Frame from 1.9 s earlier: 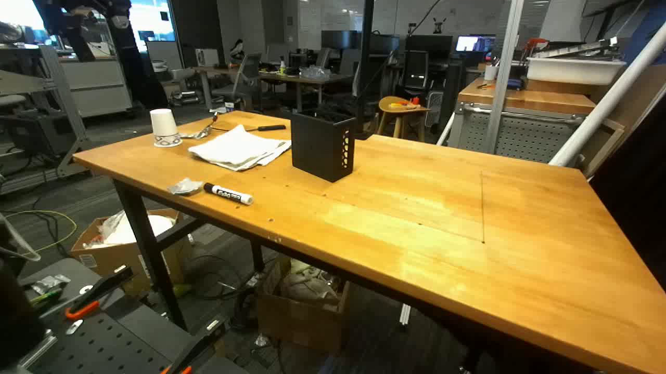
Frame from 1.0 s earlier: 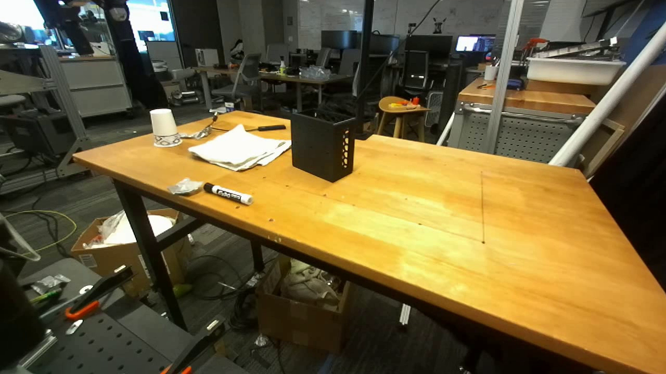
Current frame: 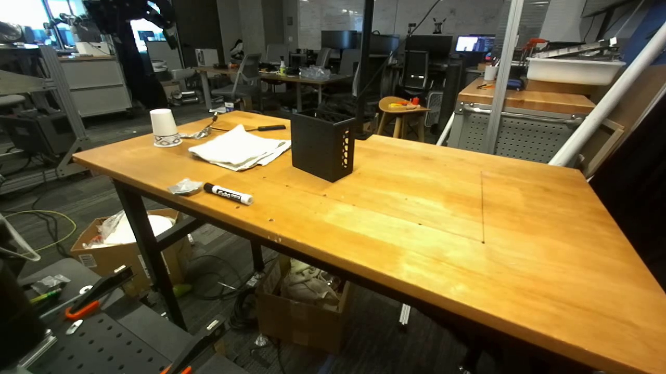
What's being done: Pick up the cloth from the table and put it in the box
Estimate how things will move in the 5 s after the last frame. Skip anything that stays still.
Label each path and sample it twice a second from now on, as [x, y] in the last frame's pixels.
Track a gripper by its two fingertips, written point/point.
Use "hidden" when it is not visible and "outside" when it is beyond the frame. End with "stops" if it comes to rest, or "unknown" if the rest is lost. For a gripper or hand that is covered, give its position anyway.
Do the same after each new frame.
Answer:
white cloth: [239, 149] [239, 149] [239, 149] [237, 150] [226, 152] [219, 144] [230, 114] [250, 98] [283, 96] [302, 102] [299, 107]
gripper: [174, 46]/[137, 52] [232, 84]/[199, 90] [251, 121]/[221, 123] [251, 149]/[223, 151] [231, 162]/[211, 160] [216, 155]/[212, 154] [226, 121]/[226, 121] [260, 84]/[260, 84] [294, 92]/[294, 92] [321, 107]/[321, 107] [312, 106]/[311, 107]

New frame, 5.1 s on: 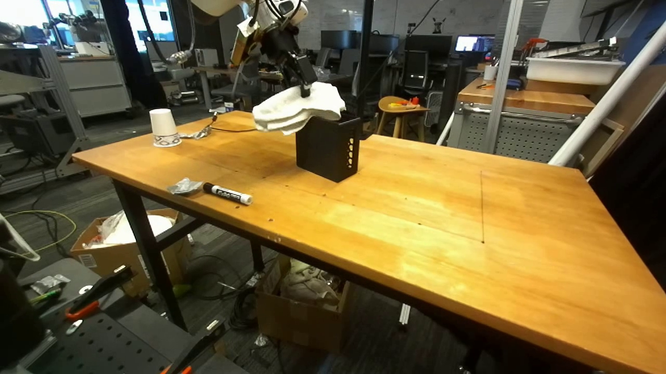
white cloth: [298, 108] [302, 110] [302, 110] [306, 110] [310, 111] [314, 111] [324, 112] stops
gripper: [313, 106]/[311, 108] [316, 106]/[312, 109] [316, 106]/[312, 109] [336, 104]/[335, 106] [355, 114]/[353, 116] [329, 112]/[326, 114] [334, 122]/[331, 124] [338, 133]/[334, 134] [332, 140]/[328, 140] [334, 139]/[324, 139] [346, 131]/[328, 131]

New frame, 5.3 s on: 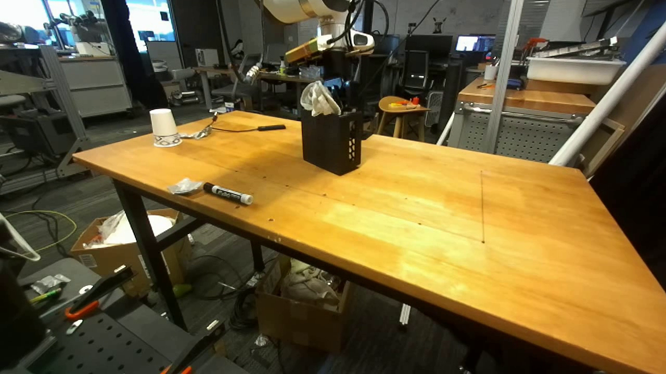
white cloth: [328, 111] [331, 112] [334, 109] [339, 106] [340, 107] [342, 109] [342, 111] [344, 112] [348, 112] stops
black perforated box: [332, 139] [334, 140] [338, 138] [344, 135] [345, 136] [346, 138] [346, 140] [347, 141] [351, 141] stops
gripper: [346, 130]/[329, 130] [342, 132]/[334, 133] [343, 131]/[339, 131] [353, 118]/[343, 120] [353, 116]/[349, 116] [352, 116]/[350, 116] [352, 125]/[349, 126] [353, 126]/[350, 126] [368, 118]/[355, 120] [375, 110]/[366, 112] [375, 107]/[374, 107]

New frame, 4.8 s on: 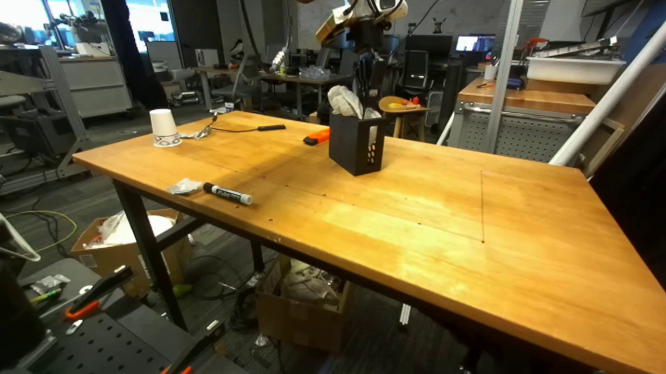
white cloth: [352, 112] [352, 112] [351, 113] [355, 131] [356, 137] stops
gripper: [375, 108]/[373, 109] [374, 105]/[373, 105] [361, 116]/[360, 116] [357, 147]/[357, 147] [355, 158]/[354, 158] [363, 141]/[362, 140] [371, 117]/[370, 117] [370, 107]/[370, 107] [366, 89]/[366, 89] [359, 104]/[358, 104] [361, 139]/[361, 138]

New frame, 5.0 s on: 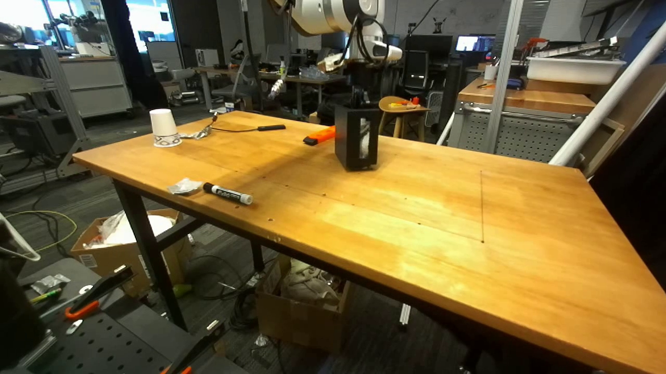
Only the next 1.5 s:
gripper: [361, 139]/[361, 138] [360, 149]/[359, 148] [365, 141]/[365, 141] [378, 107]/[378, 107]

